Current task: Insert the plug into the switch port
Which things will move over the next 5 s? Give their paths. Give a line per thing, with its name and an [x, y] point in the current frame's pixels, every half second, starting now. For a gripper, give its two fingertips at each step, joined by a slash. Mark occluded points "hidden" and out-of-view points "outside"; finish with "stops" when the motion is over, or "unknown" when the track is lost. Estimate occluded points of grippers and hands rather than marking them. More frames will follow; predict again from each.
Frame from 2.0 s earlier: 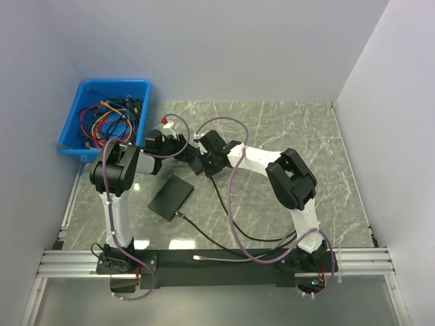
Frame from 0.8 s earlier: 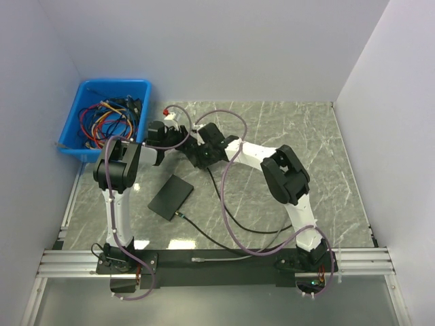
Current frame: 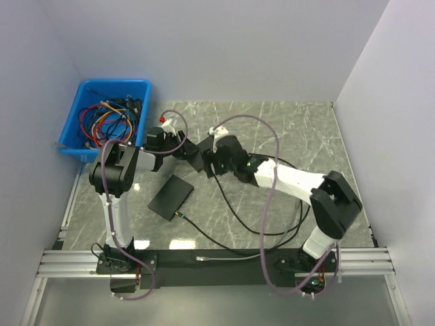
grey network cable: [261, 254] [261, 254] [261, 254] [261, 254] [261, 254] [261, 254] [262, 262] [261, 271] [258, 271] stops
robot's left gripper: [192, 149]/[198, 148] [177, 139]/[186, 138] [162, 136]/[172, 134] [155, 146]/[166, 143] [140, 156]/[153, 154] [139, 161]/[152, 158] stops
robot's right gripper: [204, 169]/[219, 163] [199, 225]/[212, 213] [201, 263]/[211, 249] [200, 264]/[211, 250] [208, 262]/[219, 249] [204, 268]/[213, 256] [205, 265]/[210, 259] [202, 259]/[202, 259] [177, 210]/[177, 210] [206, 253]/[212, 243] [205, 262]/[211, 253]

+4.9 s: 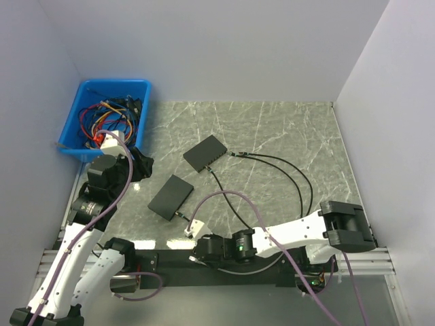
grey network cable: [257, 272] [256, 273] [254, 277] [242, 253] [217, 175] [239, 170] [245, 211] [237, 224] [234, 227] stops
robot's left gripper: [138, 161]/[152, 159] [134, 161]/[154, 158] [134, 162]/[153, 158] [133, 161]/[152, 158] [132, 161]/[151, 158] [132, 161]/[151, 157] [151, 172]/[165, 168] [169, 176]/[179, 174] [180, 181]/[189, 180] [183, 183]/[190, 182] [188, 182]/[190, 182]
robot's right gripper: [206, 261]/[212, 252] [201, 268]/[207, 259] [196, 268]/[196, 268] [188, 245]/[188, 245] [205, 135]/[205, 135] [249, 112]/[249, 112] [217, 178]/[217, 178] [201, 200]/[201, 200] [197, 204]/[197, 204] [195, 200]/[195, 200] [193, 198]/[193, 198]

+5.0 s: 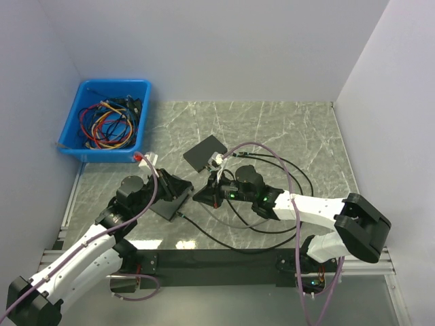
grey network cable: [232, 226] [231, 225] [231, 225] [231, 225] [232, 225] [232, 224] [234, 226] [239, 230] [245, 235] [247, 237] [243, 234]
robot's left gripper: [189, 182]/[190, 182] [190, 181]/[191, 181] [189, 180]/[190, 180] [189, 181]/[189, 181] [188, 181]/[189, 180] [187, 180]/[188, 180] [181, 180]/[190, 179] [171, 175]/[184, 172] [150, 166]/[164, 159] [157, 171]/[170, 165] [163, 179]/[174, 173]
robot's right gripper: [193, 197]/[193, 197] [189, 193]/[193, 187] [186, 192]/[188, 189] [185, 195]/[189, 190] [186, 195]/[189, 192] [186, 194]/[188, 192] [192, 194]/[194, 193] [204, 204]/[206, 203] [205, 209]/[207, 208] [204, 210]/[206, 209] [201, 209]/[203, 208]

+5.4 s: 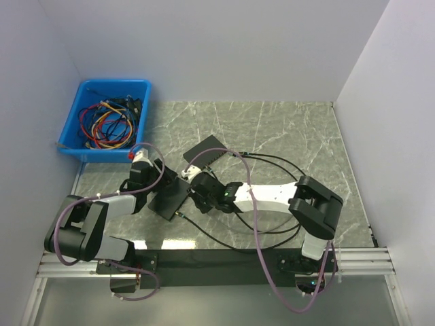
robot's left gripper: [165, 180]/[176, 173] [168, 179]/[178, 173] [170, 180]/[180, 175] [170, 180]/[180, 175] [170, 180]/[180, 175] [170, 180]/[181, 175] [171, 180]/[181, 175] [172, 178]/[182, 174] [173, 177]/[183, 173] stops

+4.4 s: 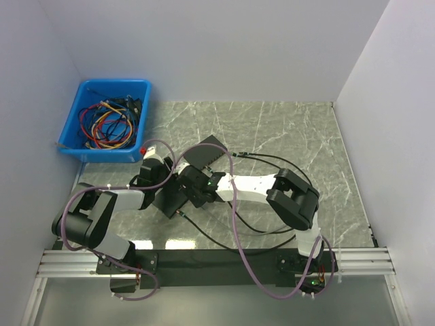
black network switch: [173, 195] [173, 194] [173, 192] [173, 190] [172, 188] [171, 183] [172, 179] [175, 174] stops
robot's left gripper: [173, 176]/[183, 172] [174, 175]/[183, 171] [173, 174]/[183, 170] [174, 172]/[184, 168] [176, 170]/[185, 167] [180, 170]/[188, 167] [174, 173]/[184, 169] [167, 167]/[178, 163] [171, 160]/[180, 157] [172, 161]/[182, 157] [174, 162]/[183, 159]
robot's right gripper: [195, 201]/[196, 200] [195, 201]/[196, 199] [195, 198]/[196, 197] [194, 198]/[196, 197] [194, 197]/[195, 196] [189, 189]/[190, 188] [189, 189]/[190, 188] [193, 184]/[195, 183] stops

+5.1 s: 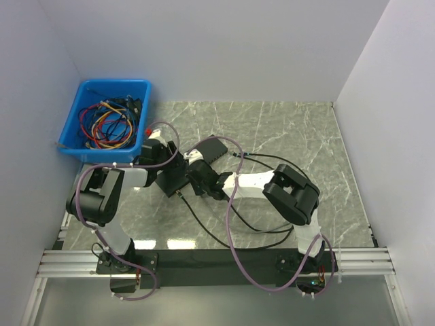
robot's left gripper: [176, 161]/[185, 159] [182, 159]/[191, 158] [196, 164]/[203, 162] [196, 163]/[203, 161] [202, 172]/[211, 170] [180, 151]/[190, 147] [171, 158]/[180, 155] [172, 158]/[181, 155] [173, 158]/[182, 155] [175, 157]/[183, 154] [183, 155]/[183, 155]
robot's right gripper: [195, 186]/[196, 185] [196, 186]/[197, 185] [196, 181]/[198, 180] [194, 179]/[202, 175] [194, 183]/[210, 176] [194, 184]/[207, 179] [197, 189]/[204, 186] [196, 186]/[202, 184] [198, 186]/[204, 184] [195, 184]/[199, 182] [195, 182]/[197, 181]

